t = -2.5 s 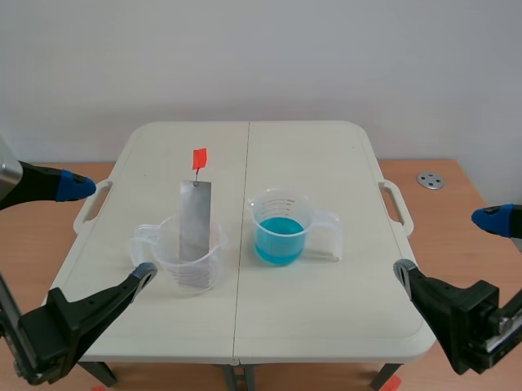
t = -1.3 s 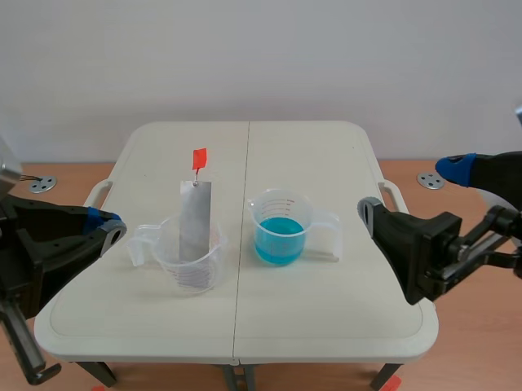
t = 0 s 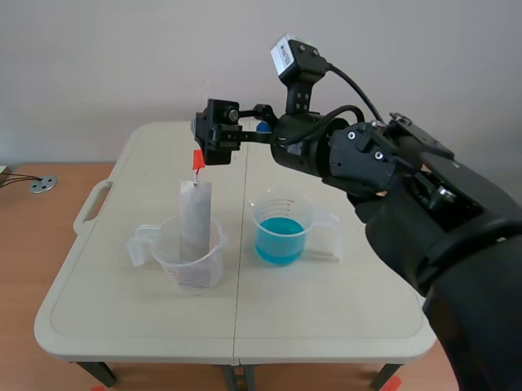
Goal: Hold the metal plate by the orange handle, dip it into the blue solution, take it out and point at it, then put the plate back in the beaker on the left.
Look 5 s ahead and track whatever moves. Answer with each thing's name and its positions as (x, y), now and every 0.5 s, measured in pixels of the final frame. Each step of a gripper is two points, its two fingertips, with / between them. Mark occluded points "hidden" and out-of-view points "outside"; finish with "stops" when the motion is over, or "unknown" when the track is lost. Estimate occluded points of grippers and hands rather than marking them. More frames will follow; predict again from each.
metal plate with orange handle: (195, 226) (195, 226) (195, 226) (195, 225) (194, 224) (193, 222) (189, 217) (183, 208) (176, 204) (161, 204) (158, 169)
robot's right gripper: (207, 124)/(265, 129) (178, 126)/(236, 135) (180, 134)/(235, 145) (188, 141)/(228, 148) (200, 147)/(217, 150) (209, 149)/(209, 149) (183, 137)/(183, 137) (177, 136)/(177, 136) (164, 128)/(164, 128) (134, 132)/(134, 132) (128, 85)/(129, 85)

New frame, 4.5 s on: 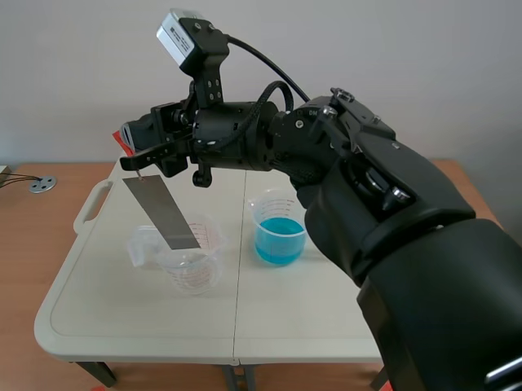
metal plate with orange handle: (161, 204) (158, 169) (172, 141) (215, 128) (257, 114) (290, 105) (285, 111) (290, 109) (289, 110) (294, 107) (294, 107)
robot's left gripper: outside outside outside outside (13, 316)/(13, 316) (63, 230)/(63, 230) (134, 189)/(134, 189) (201, 183)/(201, 183) (222, 166)/(222, 166) (241, 165)/(241, 165) (251, 175)/(251, 175)
robot's right gripper: (134, 132)/(134, 132) (128, 85)/(129, 85) (154, 38)/(154, 38) outside outside (293, 7)/(293, 7) stops

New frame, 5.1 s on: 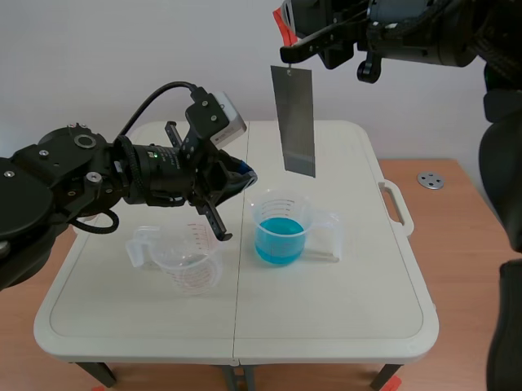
metal plate with orange handle: (294, 108) (288, 111) (287, 110) (287, 125) (288, 145) (285, 175) (282, 201) (279, 212) stops
robot's left gripper: (250, 175)/(250, 175) (250, 176)/(250, 176) (191, 179)/(191, 179) (62, 208)/(62, 208) outside outside outside stops
robot's right gripper: (293, 10)/(293, 10) (293, 10)/(293, 10) (292, 9)/(293, 9) (290, 9)/(291, 8) (286, 53)/(287, 53) (283, 103)/(283, 103) (280, 140)/(280, 140) (281, 157)/(281, 157) stops

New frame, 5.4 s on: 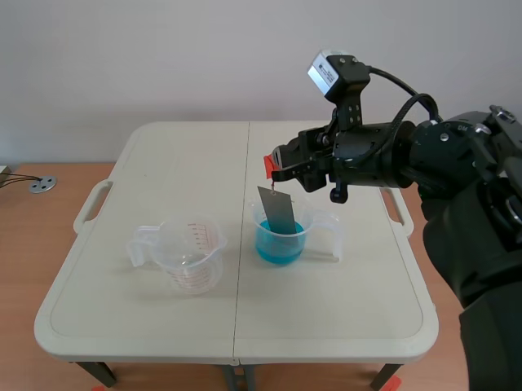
metal plate with orange handle: (279, 213) (273, 194) (272, 179) (277, 144) (277, 120) (277, 110) (279, 109) (281, 108) (279, 110) (276, 112) (281, 110)
robot's left gripper: outside outside outside outside outside outside (36, 207)/(36, 207) (116, 174)/(116, 174) (190, 170)/(190, 170) (222, 172)/(222, 172) (233, 174)/(233, 174)
robot's right gripper: (281, 156)/(281, 156) (276, 143)/(277, 143) (271, 106)/(272, 106) (288, 54)/(288, 54) (286, 21)/(286, 21) (286, 9)/(286, 9) stops

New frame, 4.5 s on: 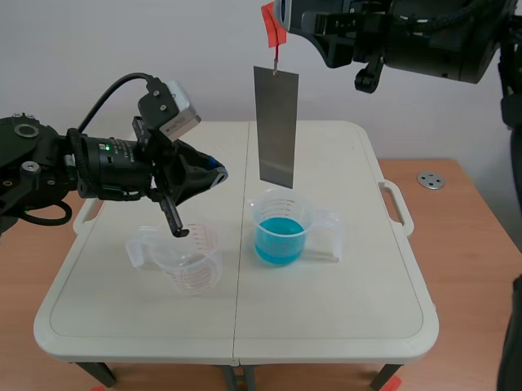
metal plate with orange handle: (276, 112) (281, 110) (279, 111) (276, 112) (276, 95) (240, 98) (199, 104) (172, 108) (145, 111) (146, 131) (154, 155)
robot's left gripper: (222, 172)/(222, 172) (233, 174)/(233, 174) (233, 174)/(233, 174) (154, 165)/(154, 165) (2, 209)/(2, 209) outside outside outside outside stops
robot's right gripper: (286, 9)/(286, 9) (286, 9)/(286, 9) (286, 9)/(286, 9) (286, 9)/(286, 9) outside outside outside outside outside (112, 28)/(113, 28) (132, 54)/(132, 54)

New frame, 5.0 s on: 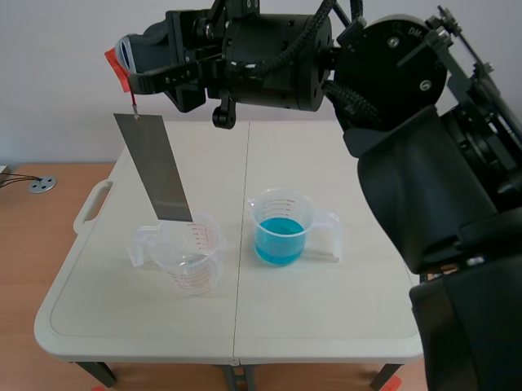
metal plate with orange handle: (154, 155) (164, 169) (172, 188) (177, 212) (179, 236) (171, 259) (169, 263) stops
robot's left gripper: outside outside outside outside outside outside outside outside (43, 231)/(94, 284) (86, 143)/(149, 187) (117, 148)/(182, 197)
robot's right gripper: (132, 54)/(132, 54) (142, 84)/(142, 84) (153, 111)/(154, 111) (169, 154)/(169, 154) (161, 169)/(161, 169) (129, 181)/(189, 165) (129, 163)/(191, 144) (226, 138)/(287, 114) (291, 193)/(349, 158) (330, 244)/(385, 198) (338, 247)/(394, 201)

